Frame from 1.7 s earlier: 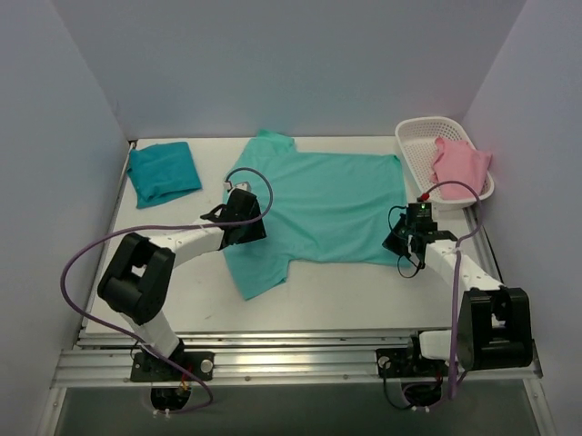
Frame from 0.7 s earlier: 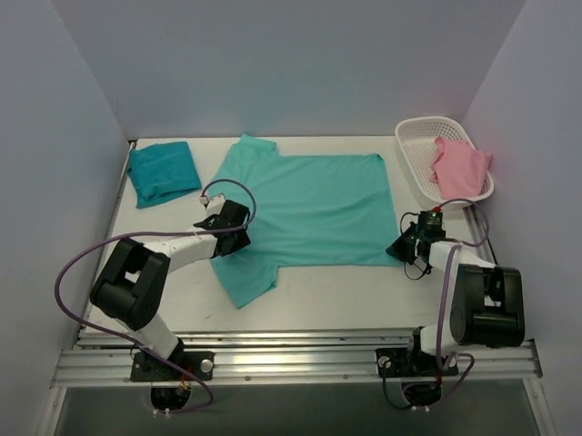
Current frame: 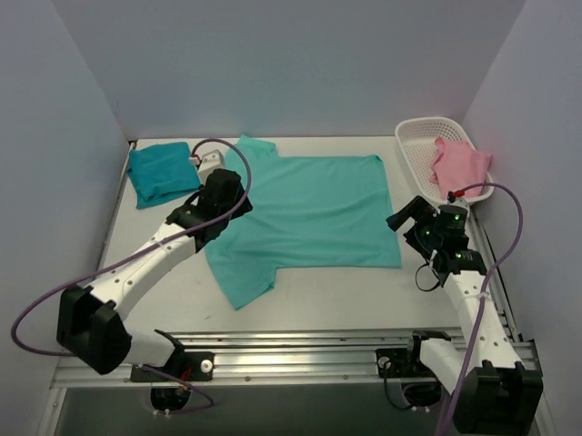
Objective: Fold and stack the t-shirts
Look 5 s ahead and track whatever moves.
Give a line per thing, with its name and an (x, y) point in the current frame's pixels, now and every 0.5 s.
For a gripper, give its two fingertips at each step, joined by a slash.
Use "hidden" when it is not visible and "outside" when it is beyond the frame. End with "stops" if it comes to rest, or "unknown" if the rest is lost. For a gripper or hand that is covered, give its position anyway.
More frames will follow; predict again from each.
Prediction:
light turquoise t-shirt: (293, 213) (293, 213) (293, 213) (293, 213) (293, 213) (293, 213) (293, 213) (294, 214) (296, 214) (298, 207) (299, 202)
robot's left gripper: (231, 205)/(246, 200) (210, 287)/(225, 280) (217, 298)/(231, 291) (231, 285)/(240, 280) (225, 289)/(233, 285) (226, 303)/(235, 299) (243, 302)/(247, 300) (237, 301)/(237, 301) (228, 270)/(228, 270) (224, 238)/(224, 238) (233, 208)/(233, 208)
robot's right gripper: (388, 219)/(412, 239) (374, 254)/(399, 273) (375, 250)/(398, 269) (379, 250)/(399, 269) (386, 256)/(394, 263) (388, 261)/(389, 262) (388, 260)/(389, 262) (389, 260)/(391, 261) (392, 261)/(393, 262) (391, 244)/(392, 246) (388, 220)/(390, 221)

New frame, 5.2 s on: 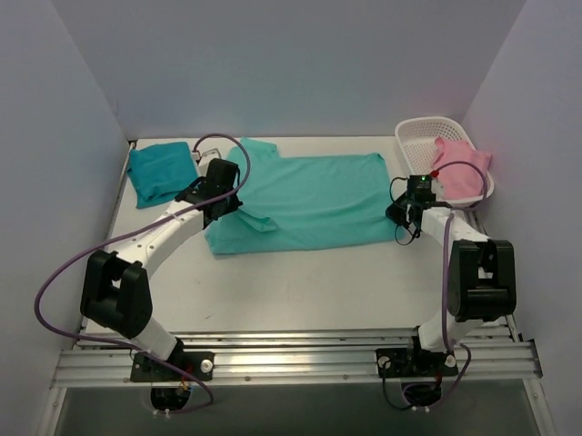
robot's left gripper: (230, 203)/(230, 203) (222, 192)/(222, 192) (228, 197)/(233, 195) (214, 176)/(236, 165) (210, 148)/(229, 136) (223, 155)/(239, 143) (235, 149)/(242, 141) (240, 150)/(242, 147) stops
robot's right gripper: (388, 214)/(390, 215) (378, 210)/(379, 211) (376, 201)/(377, 202) (363, 171)/(383, 190) (362, 152)/(381, 170) (358, 155)/(377, 172) (362, 138)/(381, 154) (364, 145)/(381, 159) (374, 154)/(375, 155) stops

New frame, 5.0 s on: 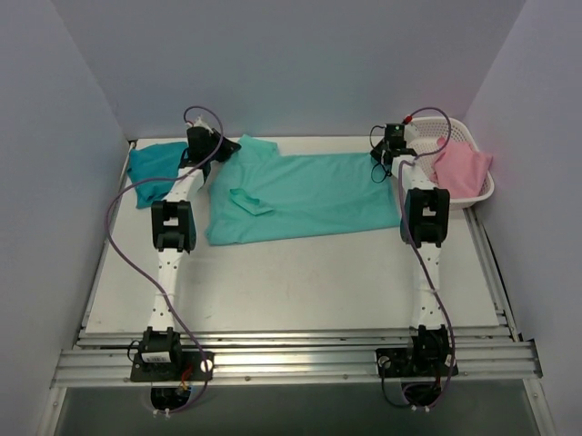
light turquoise t-shirt: (298, 194) (299, 188) (299, 192) (299, 201) (299, 205) stops
robot's left gripper: (239, 146)/(239, 146) (237, 129)/(237, 129) (235, 145)/(235, 145) (231, 163)/(231, 163) (227, 174)/(227, 174) (215, 201)/(225, 196) (196, 174)/(217, 163) (215, 181)/(234, 171) (220, 186)/(238, 176) (226, 185)/(241, 178) (230, 183)/(234, 182)
robot's right gripper: (375, 154)/(376, 155) (382, 150)/(383, 151) (384, 156)/(385, 157) (385, 176)/(386, 177) (389, 182)/(390, 183) (382, 189)/(400, 204) (389, 175)/(412, 194) (351, 175)/(377, 190) (355, 182)/(383, 197) (355, 185)/(383, 200) (356, 188)/(383, 202)

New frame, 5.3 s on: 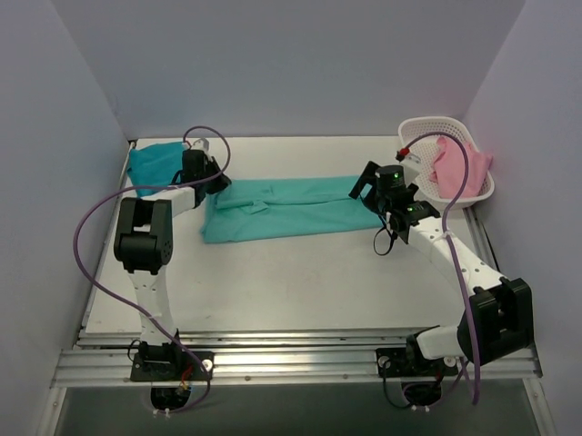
robot's left gripper: (229, 181)/(229, 181) (222, 170)/(222, 170) (222, 173)/(222, 173) (221, 176)/(221, 176) (223, 173)/(224, 172) (217, 177)/(224, 175) (211, 178)/(217, 175) (213, 179)/(218, 177) (216, 179)/(216, 179) (214, 184)/(214, 184) (221, 188)/(221, 188)

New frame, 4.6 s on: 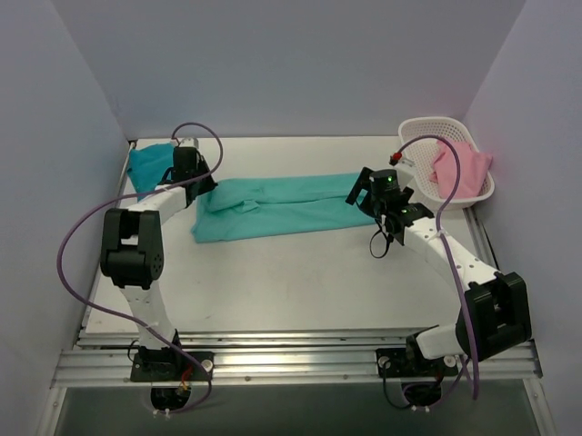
light turquoise t-shirt: (289, 206) (290, 207) (290, 207) (290, 207) (290, 207) (290, 207) (290, 207) (292, 208) (288, 220) (287, 230) (287, 234)
robot's left gripper: (214, 183)/(214, 183) (222, 192)/(222, 192) (221, 208)/(221, 208) (220, 224)/(222, 223) (211, 230)/(232, 221) (220, 223)/(220, 223) (219, 223)/(219, 223) (222, 206)/(222, 206) (243, 174)/(243, 174) (282, 167)/(283, 167) (242, 123)/(262, 117)
robot's right gripper: (352, 195)/(380, 208) (352, 195)/(380, 207) (348, 196)/(377, 208) (347, 199)/(376, 210) (339, 188)/(369, 199) (338, 187)/(339, 187) (342, 187)/(343, 188) (347, 207)/(348, 207) (317, 253)/(318, 254) (267, 271)/(269, 271) (269, 254)/(301, 253)

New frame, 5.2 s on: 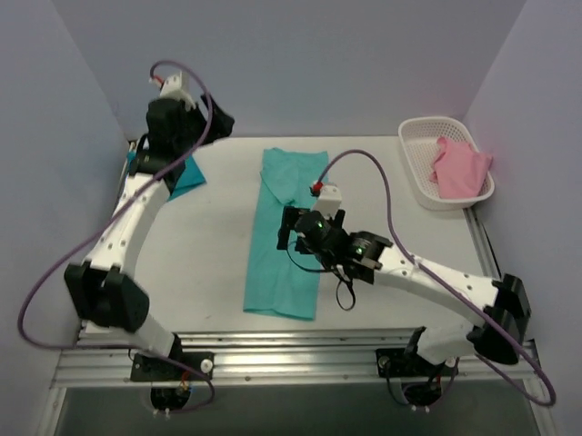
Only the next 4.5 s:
light turquoise t-shirt: (287, 234) (287, 234) (288, 234) (289, 234) (290, 234) (291, 235) (295, 240) (298, 233) (299, 222) (299, 218)
robot's left gripper: (210, 129)/(233, 122) (226, 256)/(248, 251) (230, 291)/(251, 286) (236, 305)/(256, 300) (249, 309)/(264, 306) (250, 312)/(252, 311) (255, 313)/(255, 313) (263, 311)/(263, 311) (262, 263)/(262, 263) (275, 224)/(275, 224)
robot's right gripper: (279, 233)/(313, 234) (316, 283)/(344, 284) (307, 304)/(326, 305) (301, 307)/(313, 308) (311, 310)/(315, 311) (318, 312)/(319, 312) (322, 317)/(324, 318) (327, 318)/(329, 319) (327, 268)/(329, 268) (333, 233)/(335, 234)

